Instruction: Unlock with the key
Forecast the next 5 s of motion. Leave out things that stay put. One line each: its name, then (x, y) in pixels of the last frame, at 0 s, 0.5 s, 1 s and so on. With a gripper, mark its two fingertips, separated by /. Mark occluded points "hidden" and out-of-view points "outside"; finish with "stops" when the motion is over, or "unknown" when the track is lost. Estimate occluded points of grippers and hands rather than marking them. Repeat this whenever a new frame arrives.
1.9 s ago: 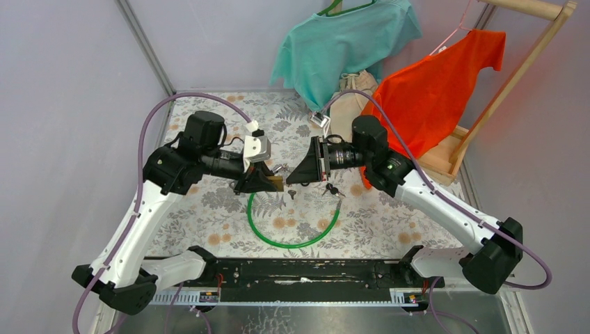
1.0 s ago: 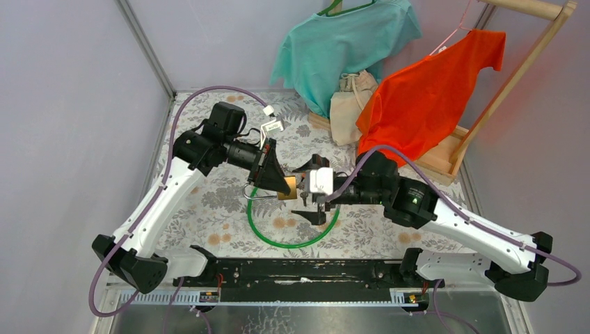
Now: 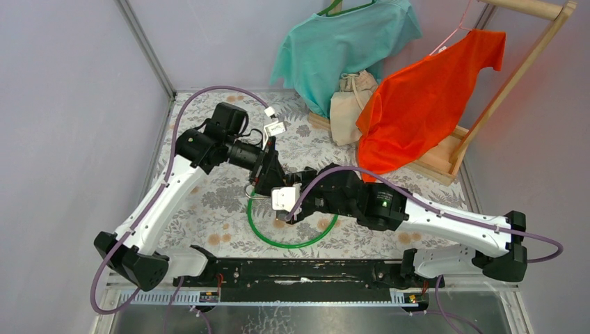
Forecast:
brass padlock: (280, 190) (289, 194) (288, 197) (288, 197) (293, 193) (294, 194) hidden hidden hidden (290, 215) (290, 215)
robot's left gripper: (288, 181)/(292, 195) (269, 180)/(271, 205) (265, 182)/(266, 197) (266, 177)/(267, 179) (263, 161)/(270, 191) (251, 158)/(266, 183) (243, 146)/(262, 168) (246, 141)/(266, 163) (245, 139)/(265, 160) (238, 137)/(259, 156) (243, 146)/(262, 165)
robot's right gripper: (285, 199)/(285, 177) (297, 207)/(300, 185) (292, 212)/(296, 190) (286, 204)/(295, 187) (291, 200)/(302, 189) (291, 207)/(303, 196) (287, 215)/(298, 205) (281, 219)/(294, 209) (281, 209)/(300, 195) (321, 177)/(343, 174) (328, 189)/(345, 185)

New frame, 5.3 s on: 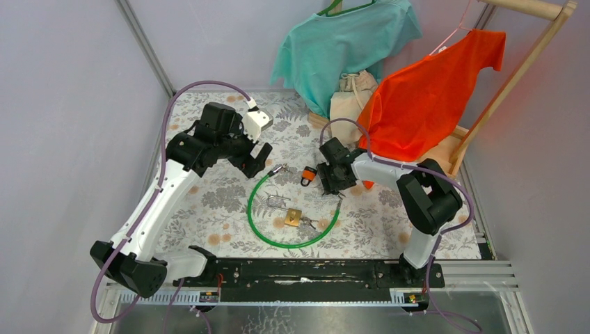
black-headed keys: (333, 190) (334, 191) (329, 192) (316, 192) (297, 195) (287, 201) (285, 200) (284, 197) (283, 195) (285, 198) (280, 196)
robot's left gripper: (245, 146)/(264, 166) (245, 146)/(264, 166) (252, 157)/(268, 176) (264, 172)/(276, 188) (280, 193)/(282, 210) (286, 199)/(283, 215) (284, 204)/(283, 210) (281, 203)/(281, 203) (269, 193)/(269, 193) (271, 195)/(271, 195) (274, 202)/(274, 202)
robot's right gripper: (329, 193)/(343, 188) (333, 191)/(335, 190) (326, 194)/(329, 193) (315, 190)/(318, 189) (296, 196)/(297, 195) (287, 199)/(288, 198) (287, 199)/(288, 198) (287, 198)/(288, 197) (286, 199)/(290, 195) (290, 185)/(295, 177) (286, 183)/(291, 174)

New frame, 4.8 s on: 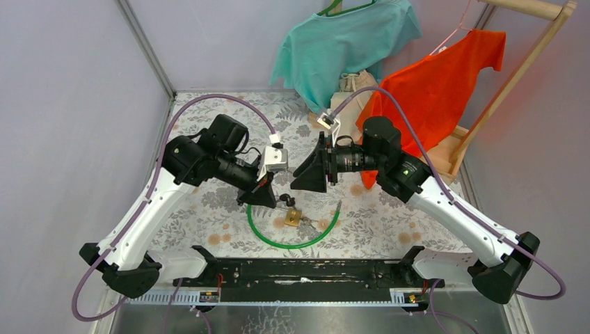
black-headed keys: (287, 200) (271, 182) (270, 175) (272, 175) (271, 175) (271, 171) (276, 169) (297, 186) (306, 196) (327, 184) (355, 181)
robot's left gripper: (277, 206)/(277, 206) (263, 175)/(263, 175) (264, 168)/(264, 168) (266, 161)/(266, 161) (266, 158)/(266, 158) (264, 156)/(264, 156) (262, 151)/(260, 158) (266, 144)/(271, 177) (286, 178)/(286, 209) (283, 175)/(293, 192) (302, 181)/(308, 188)
robot's right gripper: (291, 184)/(294, 174) (279, 176)/(285, 174) (273, 167)/(278, 167) (274, 168)/(275, 168) (273, 168)/(272, 168) (268, 169)/(268, 169) (279, 165)/(279, 165) (298, 187)/(298, 187) (309, 200)/(309, 200) (329, 184)/(329, 184) (361, 184)/(361, 184)

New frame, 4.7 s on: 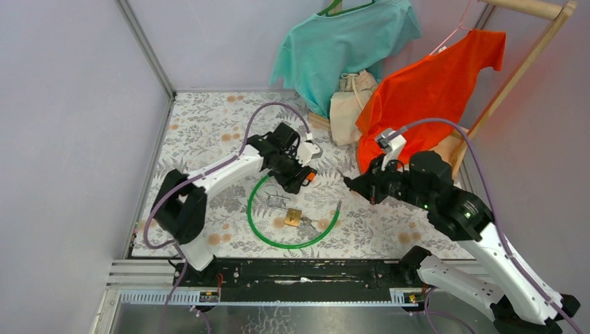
black-headed keys: (346, 179) (362, 183) (362, 184) (358, 183) (355, 182) (350, 181) (348, 182) (344, 182) (341, 183) (345, 184) (347, 185)
orange and black padlock: (308, 176) hidden hidden hidden hidden (271, 211) (270, 223) (268, 225) (266, 226) (262, 230) (261, 231)
robot's left gripper: (291, 182)/(298, 192) (305, 182)/(310, 188) (306, 181)/(311, 187) (306, 182)/(306, 182) (271, 190)/(271, 190) (264, 209)/(264, 209) (263, 223)/(263, 223) (262, 233)/(262, 233) (257, 233)/(257, 233) (253, 233)/(253, 233) (252, 234)/(252, 234)
robot's right gripper: (349, 182)/(349, 182) (365, 186)/(365, 186) (364, 187)/(364, 187) (363, 188)/(363, 188) (361, 186)/(361, 186) (354, 184)/(354, 184) (351, 185)/(351, 185) (345, 186)/(345, 186) (345, 186)/(345, 186) (348, 186)/(348, 186) (350, 187)/(350, 187)

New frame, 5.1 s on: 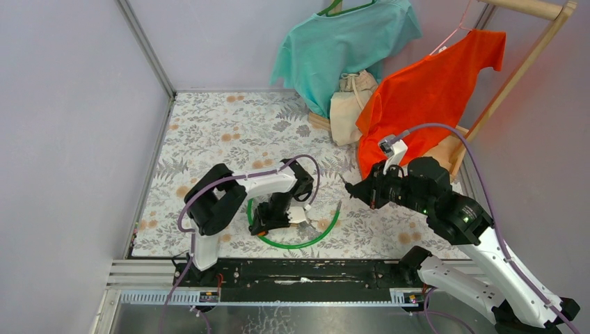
orange and black padlock: (261, 232) (262, 229) (264, 226) hidden hidden hidden (267, 221) stops
robot's left gripper: (252, 232)/(253, 234) (256, 221)/(258, 240) (251, 208)/(244, 232) (261, 211)/(248, 232) (262, 214)/(249, 233) (259, 219)/(253, 228) (257, 222)/(254, 228) (256, 228)/(252, 234) (260, 224)/(256, 230) (264, 225)/(261, 231) (264, 225)/(261, 231)

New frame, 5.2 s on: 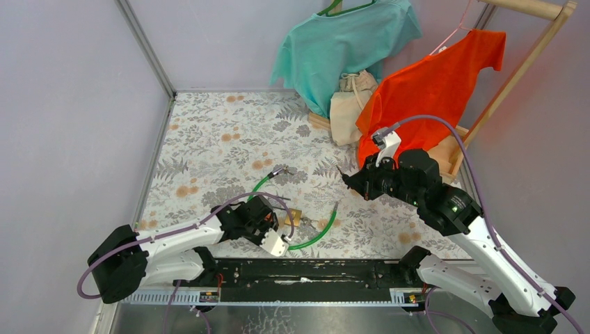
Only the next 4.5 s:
robot's left gripper: (262, 227)/(259, 232) (259, 225)/(259, 225) (259, 219)/(258, 219) (256, 219)/(256, 219) (258, 220)/(257, 221) (257, 224)/(256, 225) (265, 216)/(256, 234) (263, 221)/(257, 234) (257, 222)/(255, 228) (259, 220)/(257, 225)

